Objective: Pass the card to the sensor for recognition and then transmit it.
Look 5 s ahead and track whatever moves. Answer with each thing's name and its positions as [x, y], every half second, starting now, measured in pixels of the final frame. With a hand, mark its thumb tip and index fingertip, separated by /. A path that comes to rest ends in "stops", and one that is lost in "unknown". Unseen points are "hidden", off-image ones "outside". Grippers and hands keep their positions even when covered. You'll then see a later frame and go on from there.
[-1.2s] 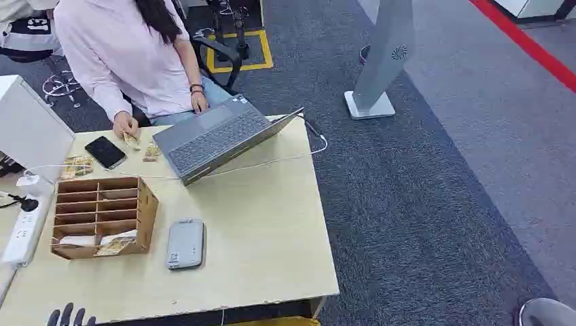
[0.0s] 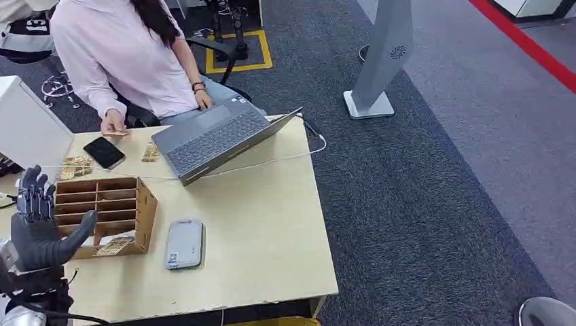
yellow printed card: [115, 133] [111, 142] [90, 150] [69, 157] [67, 143] [90, 152] [131, 176] [171, 201] [182, 212] [189, 222] [162, 187]
robot hand: [93, 213]/[38, 167] [103, 192]/[46, 150] [87, 179]/[37, 130] [72, 166]/[28, 109] [67, 149]/[48, 124] [89, 157]/[83, 144] [129, 181]/[127, 169] [169, 205]/[171, 194] [179, 216]/[182, 204] [187, 225]/[190, 211] [158, 193]/[159, 181]
human hand on the left: [121, 130]/[113, 135] [118, 131]/[110, 138] [95, 139]/[87, 145] [72, 147]/[65, 152] [76, 129]/[82, 140] [104, 118]/[112, 130] [147, 113]/[149, 121] [191, 107]/[186, 112] [191, 107]/[186, 112] [192, 107]/[186, 113] [190, 102]/[185, 109]

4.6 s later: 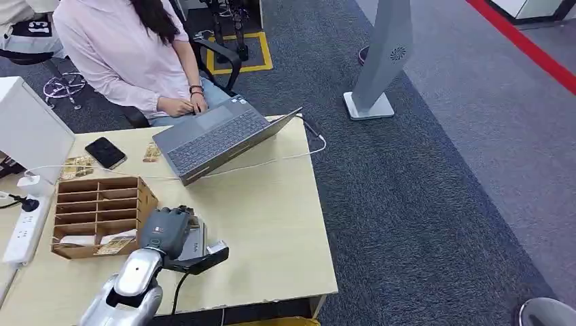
yellow printed card: [189, 222] [155, 178] [95, 151] [47, 143] [83, 148] [139, 154] stops
robot hand: [186, 225]/[190, 211] [151, 185]/[152, 174] [96, 157]/[94, 146] [46, 150]/[40, 139] [72, 169]/[58, 141] [118, 193]/[94, 144] [137, 223]/[120, 174] [153, 251]/[143, 201] [150, 268]/[152, 217] [140, 263]/[139, 218] [130, 259]/[125, 220]
human hand on the left: [192, 107]/[186, 113] [189, 101]/[185, 108] [127, 108]/[136, 129] [53, 132]/[57, 146] [78, 128]/[79, 138] [129, 116]/[126, 124] [163, 113]/[159, 119] [190, 110]/[184, 114] stops

